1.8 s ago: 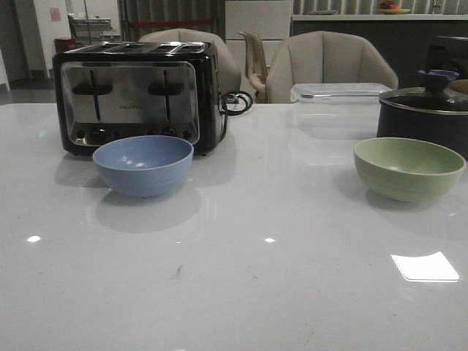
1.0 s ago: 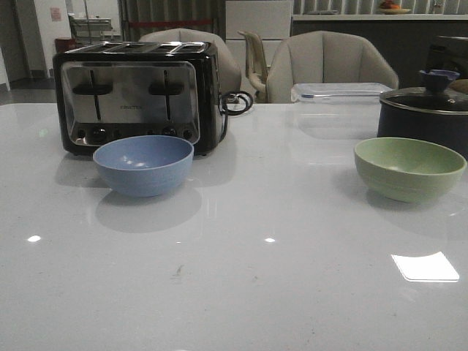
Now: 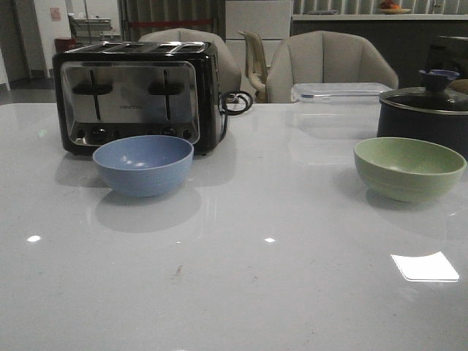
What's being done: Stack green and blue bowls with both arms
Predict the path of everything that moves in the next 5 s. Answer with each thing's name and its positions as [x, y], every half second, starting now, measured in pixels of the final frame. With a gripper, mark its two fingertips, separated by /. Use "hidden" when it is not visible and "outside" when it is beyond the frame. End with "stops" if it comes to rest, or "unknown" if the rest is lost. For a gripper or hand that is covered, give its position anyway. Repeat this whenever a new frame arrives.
green bowl: [410, 169] [410, 169] [410, 169] [410, 169] [410, 169] [415, 169] [395, 110] [304, 139] [239, 201] [230, 221] [230, 221]
robot's right gripper: outside outside outside outside [456, 154]/outside [457, 171]/outside [459, 122]/outside [339, 106]/[354, 105] [267, 199]/[280, 196] [259, 174]/[283, 169] [325, 18]/[353, 16]

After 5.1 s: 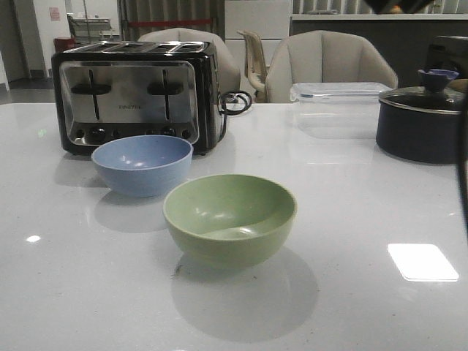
blue bowl: [143, 165] [143, 165] [143, 165] [139, 154] [136, 142] [130, 72] [217, 142] [227, 195] stops
robot's left gripper: outside outside/[21, 76] [44, 123]/[89, 129] [94, 162]/[131, 163] [107, 166]/[115, 166] [86, 56]/[96, 57] [171, 120]/[181, 121] [185, 172]/[199, 174] [147, 74]/[181, 74] outside outside
robot's right gripper: [369, 10]/[397, 9] [439, 33]/[466, 29] stops

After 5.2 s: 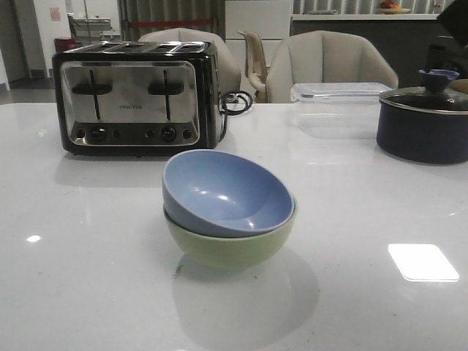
robot's right gripper: [448, 34]/[462, 32] [454, 41]/[467, 38] [454, 41]/[467, 39] [454, 41]/[467, 39] [456, 43]/outside [457, 45]/outside outside outside outside outside outside

